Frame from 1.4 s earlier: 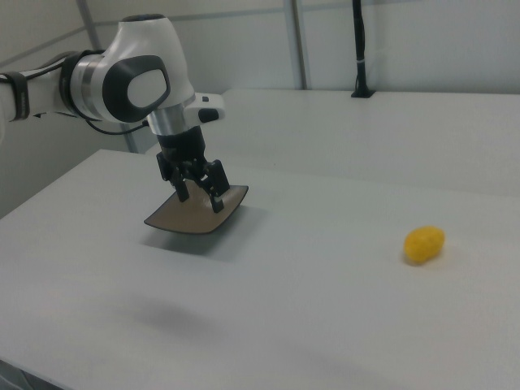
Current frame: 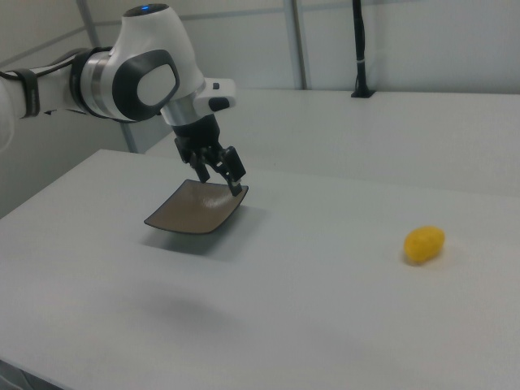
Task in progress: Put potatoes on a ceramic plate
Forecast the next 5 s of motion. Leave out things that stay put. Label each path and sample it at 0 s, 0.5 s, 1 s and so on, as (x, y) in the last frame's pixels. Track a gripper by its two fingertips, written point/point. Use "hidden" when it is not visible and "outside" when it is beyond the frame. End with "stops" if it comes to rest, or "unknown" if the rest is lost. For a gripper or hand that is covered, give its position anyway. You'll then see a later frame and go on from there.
yellow potato: (424, 245) (424, 245) (424, 245) (424, 245) (424, 245) (424, 245) (424, 245) (426, 245) (427, 241) (421, 209) (353, 203)
gripper: (237, 193)/(208, 181) (274, 182)/(246, 168) (321, 189)/(294, 173) (377, 203)/(350, 184) (418, 226)/(391, 205) (429, 236)/(402, 216) (431, 246)/(403, 227) (435, 250)/(414, 237) (434, 248)/(416, 237) (429, 215)/(411, 203) (348, 200)/(334, 189)

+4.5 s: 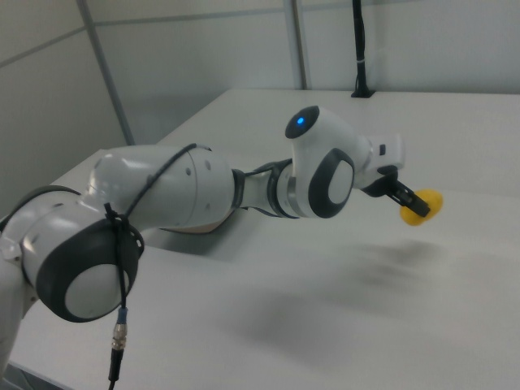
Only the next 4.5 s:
yellow potato: (421, 207) (348, 203) (275, 199) (227, 199) (205, 204) (186, 209) stops
gripper: (426, 212)/(408, 200) (343, 200)/(329, 188) (268, 198)/(256, 186) (226, 202)/(214, 190) (210, 207)/(199, 194) (206, 206)/(190, 188) (176, 217)/(147, 211) (177, 214)/(149, 204) (186, 211)/(155, 202) (206, 204)/(174, 194)

